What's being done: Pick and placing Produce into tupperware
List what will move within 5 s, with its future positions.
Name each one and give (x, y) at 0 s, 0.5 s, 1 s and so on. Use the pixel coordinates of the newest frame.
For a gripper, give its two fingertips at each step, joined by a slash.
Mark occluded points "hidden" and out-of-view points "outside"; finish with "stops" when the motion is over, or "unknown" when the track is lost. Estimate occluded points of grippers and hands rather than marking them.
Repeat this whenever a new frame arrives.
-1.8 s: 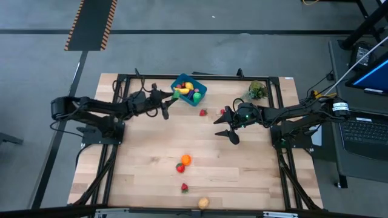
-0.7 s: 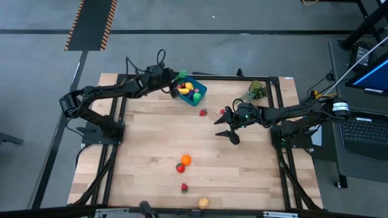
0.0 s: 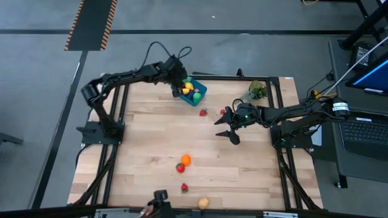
green toy cucumber: (186, 80) (187, 80) (187, 81) (186, 85) (186, 87) stops
robot's left gripper: (182, 79)/(183, 83) (183, 78)/(183, 82) (184, 80)/(184, 84) (183, 85)/(183, 88) (183, 84)/(183, 90) (184, 82)/(183, 87) (187, 78)/(187, 83) (178, 94)/(177, 99) (163, 104)/(163, 108) (156, 109)/(156, 114) (155, 112)/(156, 117)
robot's right gripper: (216, 135)/(215, 125) (217, 136)/(216, 125) (217, 136)/(216, 125) (217, 136)/(216, 125) (217, 136)/(216, 125) (217, 135)/(216, 125) (217, 135)/(216, 125) (216, 135)/(215, 125) (215, 134)/(214, 124) (218, 127)/(218, 116) (222, 121)/(222, 110)

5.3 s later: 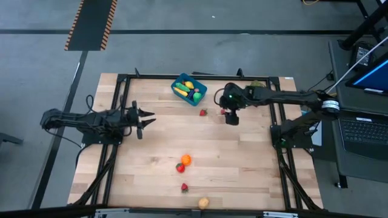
robot's right gripper: (222, 115)/(223, 104) (223, 116)/(223, 107) (222, 118)/(222, 108) (223, 116)/(222, 107) (222, 116)/(222, 107) (222, 117)/(222, 108) (222, 115)/(222, 111) (223, 115)/(224, 111) (214, 106)/(215, 102) (218, 105)/(219, 101) (222, 111)/(223, 107)

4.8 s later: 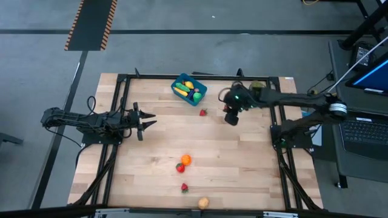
small red strawberry: (226, 108) (223, 108) (226, 113) (227, 117) (214, 110) (205, 94) (200, 84) (197, 78) (199, 80) hidden hidden
robot's right gripper: (224, 110)/(225, 106) (220, 111)/(221, 107) (223, 116)/(223, 111) (224, 120)/(224, 115) (212, 115)/(211, 111) (201, 95)/(201, 90) (197, 80)/(199, 76) (195, 80)/(196, 76) (196, 84)/(197, 80) stops

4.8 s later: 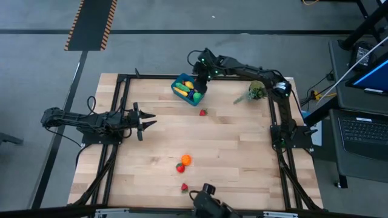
robot's right gripper: (195, 83)/(196, 80) (194, 86)/(196, 83) (194, 88)/(196, 85) (195, 89)/(196, 86) (195, 90)/(196, 87) (194, 90)/(196, 86) (192, 85)/(194, 81) (190, 79)/(191, 74) (188, 79)/(190, 74) (204, 92)/(204, 87) (208, 98)/(208, 93)

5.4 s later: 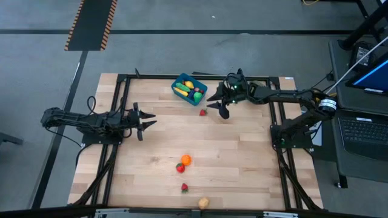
robot's right gripper: (207, 106)/(207, 101) (210, 115)/(210, 110) (205, 114)/(206, 106) (203, 116)/(203, 110) (204, 117)/(203, 111) (202, 117)/(202, 111) (203, 117)/(202, 111) (200, 115)/(200, 109) (204, 114)/(206, 109) (205, 116)/(210, 112) (206, 116)/(211, 112)

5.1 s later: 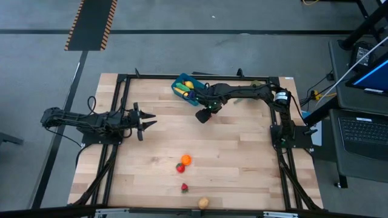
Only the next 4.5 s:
strawberry with green leaves: (209, 116) (208, 115) hidden hidden hidden hidden hidden hidden (215, 104) (216, 102)
robot's right gripper: (207, 117)/(212, 113) (206, 116)/(210, 112) (206, 118)/(211, 114) (207, 119)/(211, 114) (207, 118)/(210, 115) (206, 120)/(209, 117) (206, 115)/(208, 112) (214, 106)/(217, 103) (211, 107)/(212, 103) (214, 104)/(215, 100)

